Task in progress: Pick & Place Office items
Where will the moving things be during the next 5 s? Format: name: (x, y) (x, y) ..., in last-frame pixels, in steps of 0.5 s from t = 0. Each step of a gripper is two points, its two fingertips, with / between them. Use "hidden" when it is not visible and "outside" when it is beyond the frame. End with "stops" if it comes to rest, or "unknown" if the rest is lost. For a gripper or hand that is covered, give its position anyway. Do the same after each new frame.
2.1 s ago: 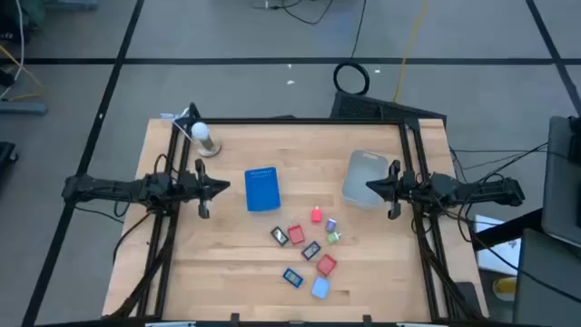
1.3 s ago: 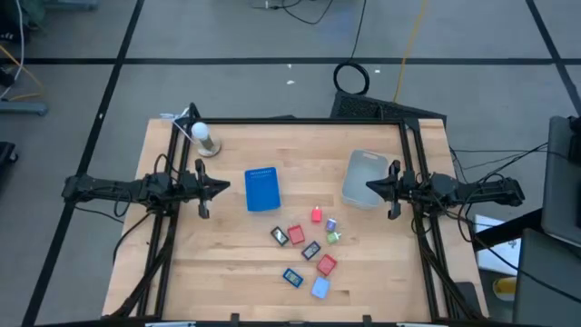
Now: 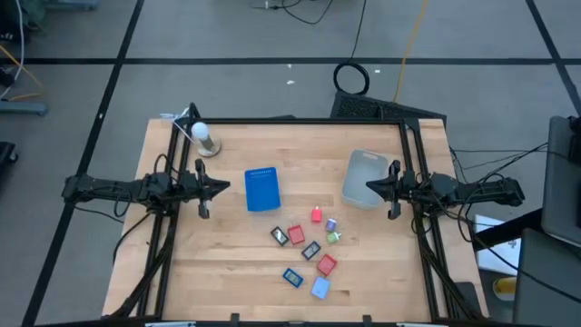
robot's right gripper: (366, 185)/(366, 185) (366, 185)/(366, 185) (366, 185)/(366, 185) (366, 185)/(366, 185) (367, 184)/(367, 183) (366, 177)/(366, 177) (347, 203)/(347, 203) (340, 229)/(338, 218) (335, 243)/(330, 230) stops

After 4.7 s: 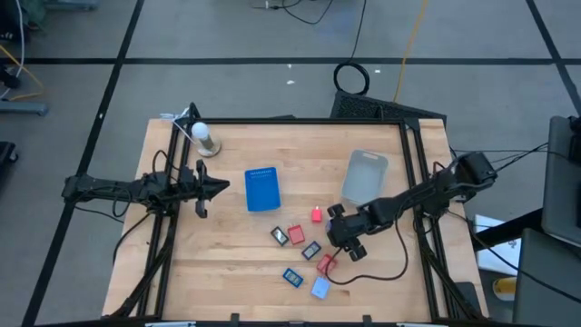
small green ink bottle: hidden hidden hidden hidden (369, 204) (372, 202) (374, 195) (371, 175) hidden hidden hidden
robot's right gripper: (334, 244)/(328, 233) (332, 242)/(327, 233) (328, 241)/(325, 234) (342, 227)/(339, 218) (370, 207)/(368, 198) (373, 205)/(371, 196) (372, 204)/(371, 196) (368, 175)/(371, 167) (365, 177)/(368, 170) (367, 179)/(370, 173) (358, 181)/(361, 175)

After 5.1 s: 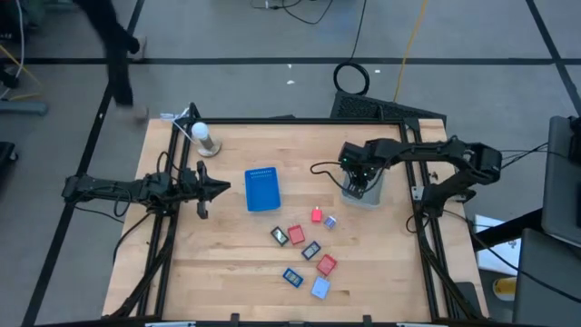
robot's left gripper: (230, 184)/(231, 186) (230, 184)/(231, 186) (230, 184)/(231, 186) (230, 184)/(231, 186) (230, 184)/(231, 186) (230, 184)/(231, 186) (231, 185)/(231, 186) (231, 183)/(231, 185) (251, 189)/(251, 191) (275, 212)/(274, 213) (280, 222)/(280, 223)
robot's right gripper: (355, 181)/(358, 176) (355, 186)/(358, 179) (353, 189)/(357, 180) (353, 179)/(357, 169) (360, 164)/(360, 163) (372, 170)/(372, 170) (369, 172)/(369, 172) stops

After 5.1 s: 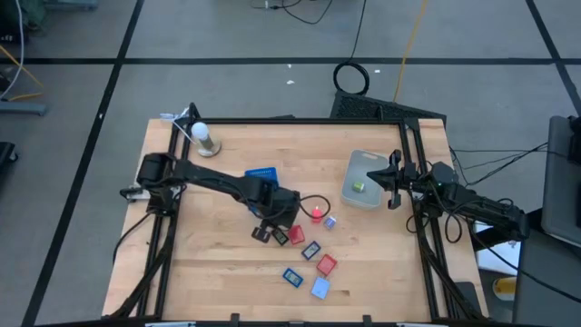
black rectangular stamp: (280, 236) hidden hidden hidden hidden (255, 186) (234, 167) (222, 164) (219, 172) stops
robot's left gripper: (281, 223)/(280, 225) (290, 225)/(278, 238) (286, 227)/(275, 241) (284, 232)/(276, 241) (278, 230)/(273, 236) (261, 193)/(258, 202) (234, 157)/(235, 166) (222, 157)/(223, 166) (221, 168)/(222, 178) (227, 175)/(228, 184) (222, 169)/(223, 178)

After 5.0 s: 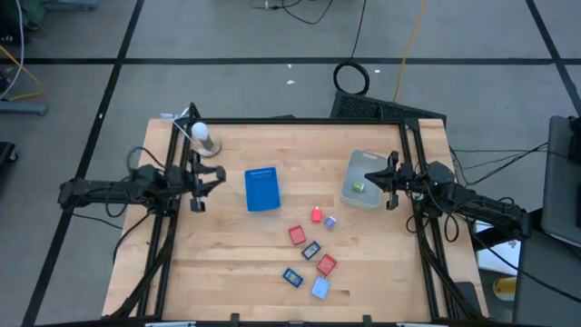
black rectangular stamp: (221, 174) (234, 153) (265, 163) hidden hidden hidden (261, 181) stops
robot's left gripper: (222, 169)/(223, 178) (236, 148)/(239, 157) (264, 160)/(266, 167) (264, 176)/(264, 183) (262, 178)/(263, 185) (261, 178)/(262, 188) (265, 167)/(266, 184) (253, 160)/(253, 167) (230, 173)/(230, 174) (226, 182)/(226, 182) (228, 187)/(228, 187)

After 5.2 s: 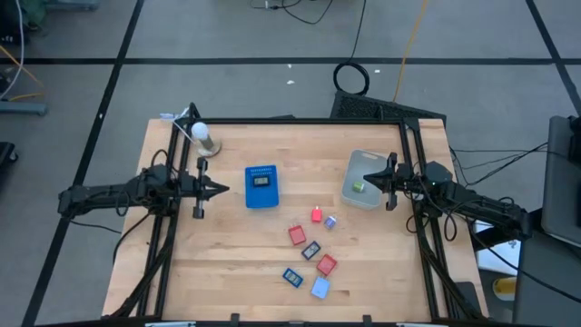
robot's right gripper: (364, 178)/(364, 178) (363, 179)/(363, 179) (363, 179)/(363, 179) (363, 179)/(363, 179) (365, 168)/(365, 168) (347, 192)/(347, 192) (329, 208)/(329, 201) (315, 217)/(316, 201) (314, 219)/(315, 204) (313, 221)/(313, 208) (311, 219)/(311, 209)

